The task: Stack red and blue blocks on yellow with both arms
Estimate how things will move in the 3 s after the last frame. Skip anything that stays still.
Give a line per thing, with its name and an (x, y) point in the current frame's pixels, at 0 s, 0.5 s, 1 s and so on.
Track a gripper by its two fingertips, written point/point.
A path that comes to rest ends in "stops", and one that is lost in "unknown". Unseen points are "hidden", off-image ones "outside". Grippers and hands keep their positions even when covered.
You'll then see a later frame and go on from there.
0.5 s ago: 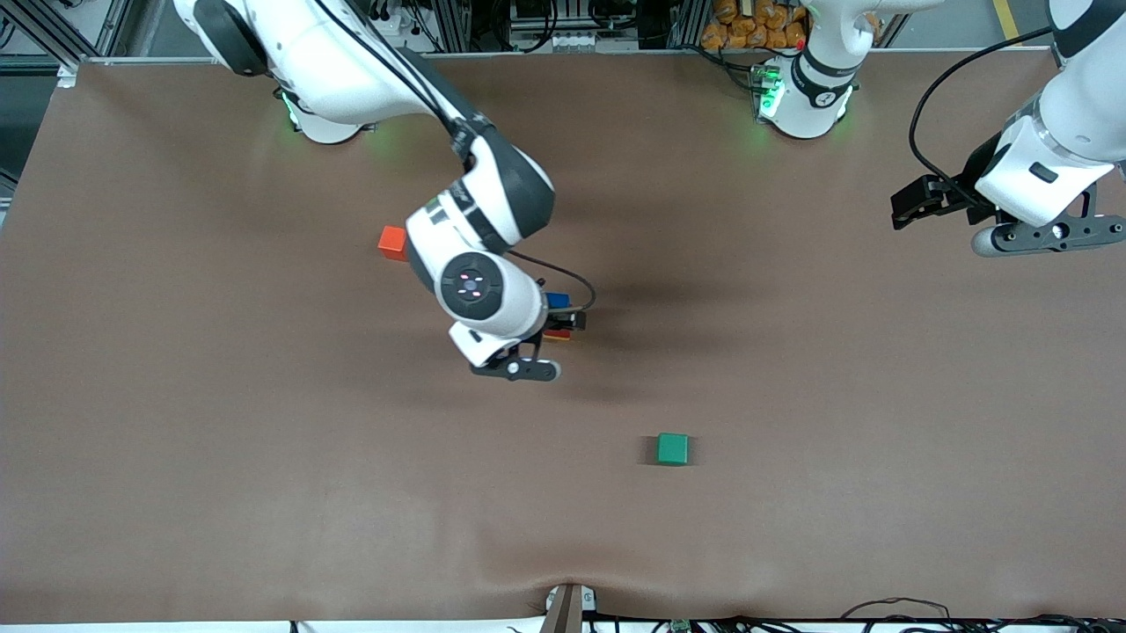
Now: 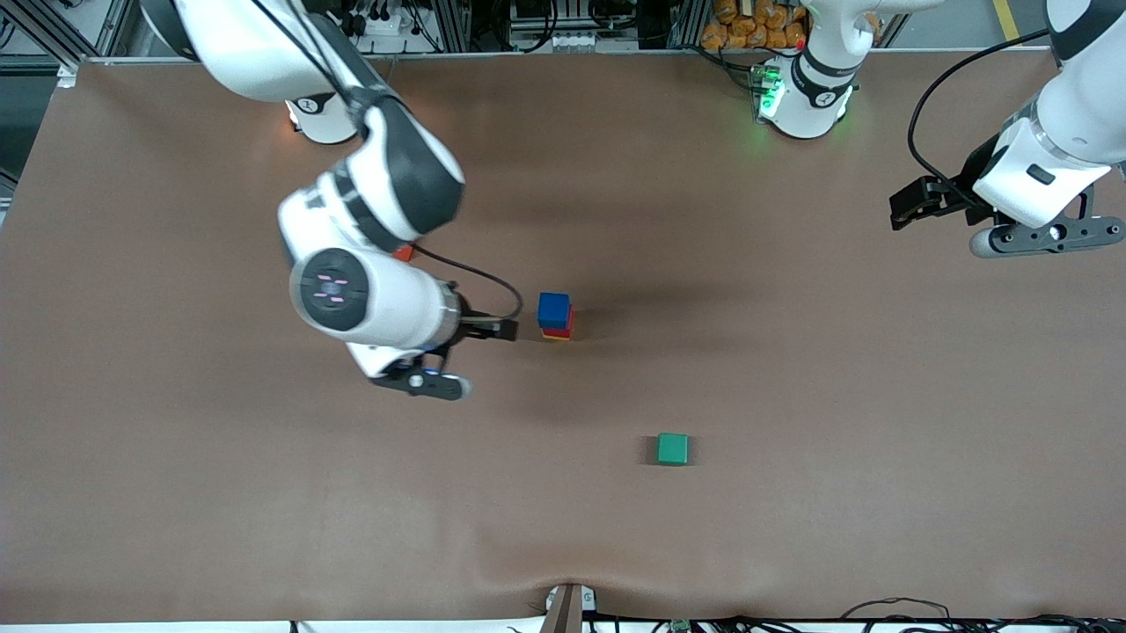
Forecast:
robot's left gripper: (898, 227)/(968, 220) (891, 231)/(960, 225) (889, 235)/(958, 229) (889, 235)/(958, 230) (898, 236)/(969, 230) (906, 232)/(980, 227) (962, 226)/(1038, 215)
robot's right gripper: (448, 322)/(503, 331) (341, 311)/(399, 325) (212, 293)/(268, 308) (85, 249)/(158, 260) (55, 225)/(130, 237) (75, 204)/(146, 214) (73, 200)/(147, 207)

